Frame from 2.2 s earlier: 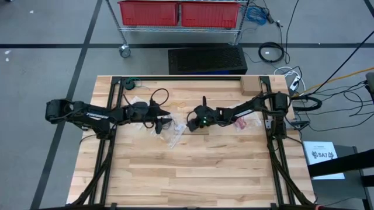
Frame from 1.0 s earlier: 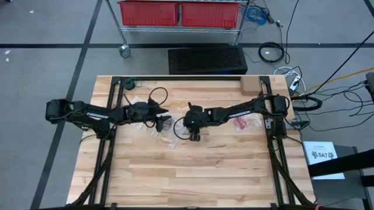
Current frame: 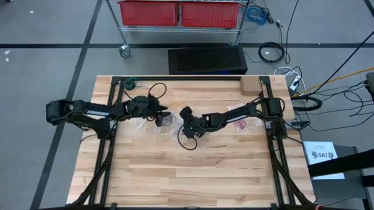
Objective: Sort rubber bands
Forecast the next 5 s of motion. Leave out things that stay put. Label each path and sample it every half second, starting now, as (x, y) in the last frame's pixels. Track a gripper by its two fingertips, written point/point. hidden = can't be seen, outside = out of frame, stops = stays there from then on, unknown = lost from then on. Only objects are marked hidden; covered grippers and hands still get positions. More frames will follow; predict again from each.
clear bag with black rubber bands: (174, 127) (175, 125) (177, 123) (178, 126) (180, 130) (183, 133) (187, 136) (187, 136) (186, 136) (182, 145) (182, 117)
robot's left gripper: (167, 109)/(170, 114) (169, 107)/(169, 107) (168, 107)/(168, 107) (165, 104)/(165, 104) (164, 101)/(164, 101) (164, 103)/(164, 103) (164, 103)/(164, 103) (164, 104)/(164, 104) (164, 104)/(165, 104) (166, 101)/(166, 102) (168, 110)/(168, 115)
robot's right gripper: (185, 121)/(185, 121) (182, 114)/(182, 114) (189, 120)/(190, 118) (174, 128)/(174, 126) (176, 136)/(176, 136) (196, 146)/(196, 146) (207, 140)/(207, 140) (201, 132)/(204, 130) (197, 135)/(202, 133) (193, 135)/(193, 135) (191, 119)/(191, 119)

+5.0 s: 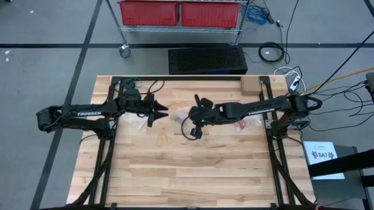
robot's right gripper: (191, 119)/(191, 119) (190, 117)/(190, 117) (189, 118)/(189, 118) (188, 119)/(188, 119) (189, 120)/(189, 120) (189, 116)/(189, 115) (180, 114)/(181, 109) (178, 112)/(179, 107) (176, 112)/(176, 109) (177, 111)/(177, 111) (181, 114)/(181, 114)

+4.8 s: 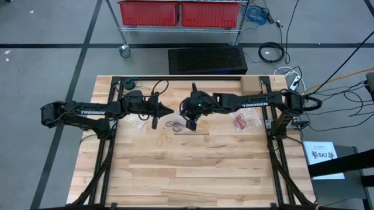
clear bag with black rubber bands: (176, 121) (177, 121) (176, 121) (177, 120) (177, 117) (176, 115) (176, 115) (176, 114) (175, 113) stops
robot's left gripper: (174, 112)/(174, 112) (173, 112)/(173, 114) (177, 113)/(177, 117) (177, 115)/(177, 117) (177, 113)/(177, 113) (174, 109)/(174, 109) (174, 109)/(174, 109) (174, 108)/(174, 108) (174, 106)/(174, 106) (174, 106)/(174, 106) (171, 102)/(171, 102)
robot's right gripper: (180, 113)/(180, 113) (181, 113)/(181, 113) (180, 114)/(180, 114) (180, 114)/(180, 114) (181, 115)/(181, 115) (186, 118)/(186, 118) (187, 113)/(188, 111) (182, 113)/(183, 108) (180, 111)/(181, 108) (183, 110)/(183, 110) (189, 112)/(189, 112)

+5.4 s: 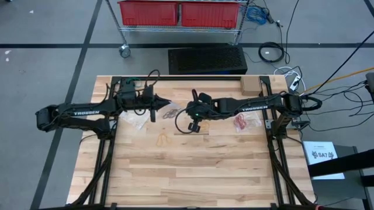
clear bag with black rubber bands: (172, 111) (173, 110) (173, 109) (181, 105) (204, 99) (221, 100) (221, 96) (220, 93) stops
empty clear zip bag: (136, 113) (136, 113) (136, 113) (136, 113) (136, 113) (136, 113) (136, 113) (136, 113) (143, 110) (160, 110) (168, 107)
robot's left gripper: (171, 102)/(171, 102) (170, 102)/(170, 102) (171, 101)/(171, 101) (171, 97)/(171, 98) (169, 100)/(170, 104) (156, 105)/(158, 108) (149, 116)/(149, 116) (145, 119)/(147, 122) (147, 120)/(147, 121) (161, 116)/(161, 116) (171, 110)/(171, 110)
robot's right gripper: (190, 113)/(190, 113) (188, 112)/(190, 107) (180, 106)/(181, 101) (192, 98)/(192, 98) (215, 90)/(215, 90) (229, 93)/(229, 93) (226, 81)/(228, 79) (219, 85)/(222, 81) (215, 89)/(218, 85) (212, 99)/(213, 95) (193, 113)/(193, 107)

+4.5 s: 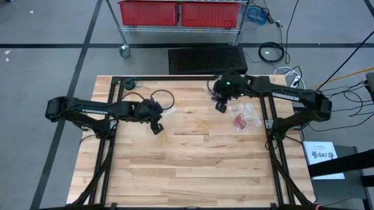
empty clear zip bag: (160, 110) (168, 107) (174, 105) (172, 103) (176, 101) (180, 102) (181, 103) stops
robot's left gripper: (161, 116)/(161, 116) (171, 110)/(171, 110) (164, 102)/(164, 102) (160, 102)/(160, 102) (159, 101)/(159, 102) (160, 98)/(161, 100) (169, 99)/(171, 105) (172, 101)/(174, 106) stops
robot's right gripper: (212, 99)/(213, 95) (193, 113)/(193, 107) (186, 120)/(186, 114) (179, 117)/(178, 111) (180, 113)/(180, 112) (185, 108)/(185, 108) (189, 100)/(189, 100) (189, 101)/(189, 101) (188, 104)/(188, 104) (183, 104)/(183, 101) (176, 107)/(176, 102)

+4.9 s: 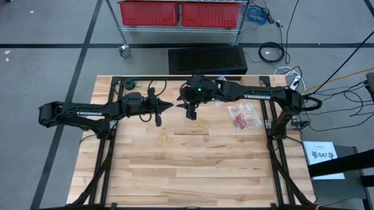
robot's right gripper: (177, 106)/(177, 101) (175, 105)/(176, 102) (176, 104)/(177, 104) (182, 107)/(182, 106) (181, 107)/(181, 106) (180, 108)/(180, 107) (182, 109)/(182, 108) (187, 111)/(187, 110) (193, 111)/(193, 111) (197, 111)/(197, 111) (199, 108)/(200, 105)

